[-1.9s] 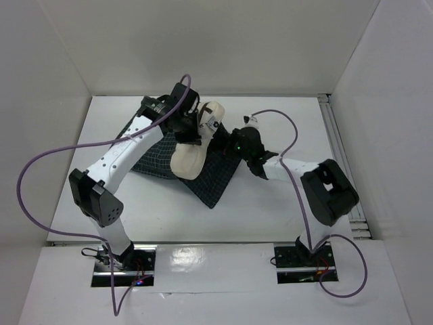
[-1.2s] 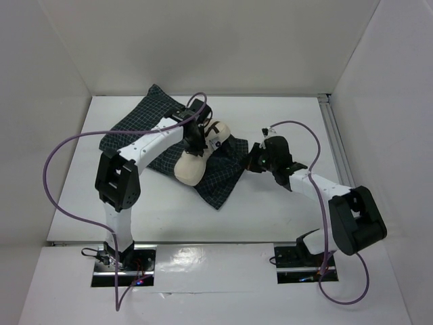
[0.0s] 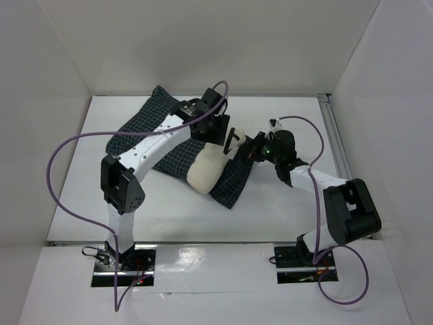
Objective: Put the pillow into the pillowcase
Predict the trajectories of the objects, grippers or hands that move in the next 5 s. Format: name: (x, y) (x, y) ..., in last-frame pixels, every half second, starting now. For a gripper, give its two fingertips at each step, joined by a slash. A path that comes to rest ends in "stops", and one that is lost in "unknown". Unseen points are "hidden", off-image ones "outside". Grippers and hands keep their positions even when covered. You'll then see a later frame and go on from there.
cream pillow: (185, 145) (186, 147) (188, 148) (186, 149) (185, 148) (184, 148) (182, 151) (177, 151) (176, 152) (175, 150) (180, 137)
dark checked pillowcase: (180, 144) (181, 145) (183, 146) (183, 148) (183, 147) (184, 148) (183, 151) (180, 153) (179, 154) (179, 153) (186, 139)
robot's left gripper: (206, 140)/(221, 144) (223, 138)/(242, 141) (231, 149)/(231, 149) (224, 161)/(224, 161) (225, 164)/(225, 164) (228, 160)/(228, 160) (226, 160)/(226, 160) (203, 159)/(220, 163) (174, 185)/(193, 193) (185, 197)/(187, 197) (210, 167)/(210, 167)
robot's right gripper: (238, 149)/(238, 149) (237, 150)/(237, 150) (240, 153)/(240, 153) (241, 151)/(241, 151) (239, 144)/(239, 144) (243, 150)/(243, 150) (250, 147)/(257, 149) (241, 162)/(252, 164) (213, 196)/(228, 196) (215, 189)/(229, 191) (223, 175)/(235, 177)

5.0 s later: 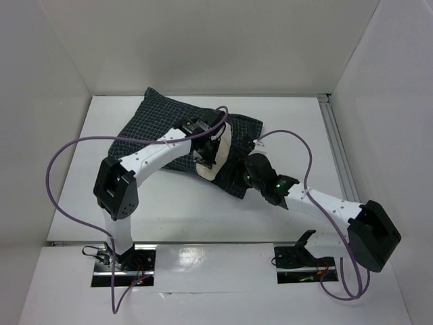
dark checked pillowcase: (186, 139) (185, 138) (184, 137) (184, 136) (184, 136) (184, 135) (187, 133) (192, 138) (193, 145) stops
robot's left gripper: (210, 167)/(210, 167) (212, 162)/(212, 162) (213, 161)/(213, 161) (212, 160)/(212, 160) (213, 159)/(213, 159) (213, 154)/(213, 154) (219, 157)/(219, 157) (215, 151)/(231, 150) (196, 151)/(212, 151) (199, 166)/(199, 166) (200, 160)/(200, 160)
robot's right gripper: (223, 174)/(235, 177) (231, 156)/(241, 161) (228, 151)/(238, 156) (229, 152)/(235, 155) (225, 153)/(227, 153) (223, 155)/(223, 155) (220, 158)/(220, 158) (225, 162)/(225, 162) (219, 162)/(219, 162) (223, 156)/(239, 154) (230, 150)/(233, 150)

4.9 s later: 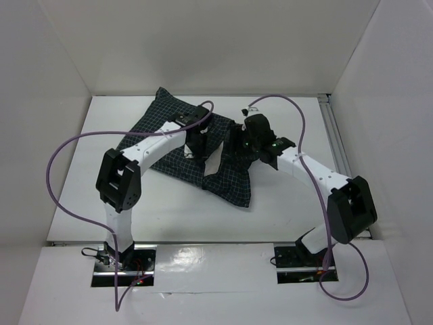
robot's left gripper: (200, 162)/(200, 162) (201, 155)/(201, 155) (206, 151)/(206, 151) (206, 150)/(206, 150) (202, 148)/(202, 148) (176, 151)/(176, 151) (124, 173)/(136, 162) (120, 183)/(128, 166) (125, 164)/(128, 153) (127, 159)/(127, 159) (123, 155)/(123, 155)
robot's right gripper: (227, 149)/(239, 149) (227, 139)/(227, 139) (227, 144)/(237, 145) (218, 148)/(229, 147) (224, 162)/(227, 162) (221, 156)/(221, 156) (218, 149)/(237, 147) (241, 178)/(262, 177) (243, 182)/(264, 183) (243, 198)/(264, 199) (244, 186)/(244, 186)

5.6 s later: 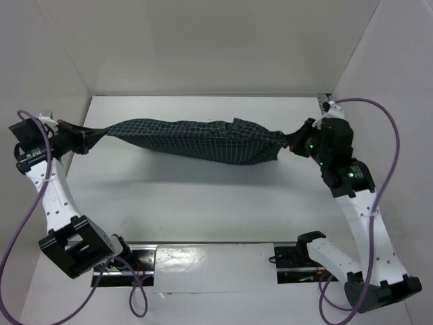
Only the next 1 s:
dark checked pillowcase: (200, 140) (198, 173) (192, 163)
robot's left gripper: (104, 130)/(104, 130) (94, 113)/(94, 113) (124, 129)/(131, 120)
robot's right gripper: (290, 136)/(290, 136) (308, 127)/(308, 127) (271, 129)/(292, 136)

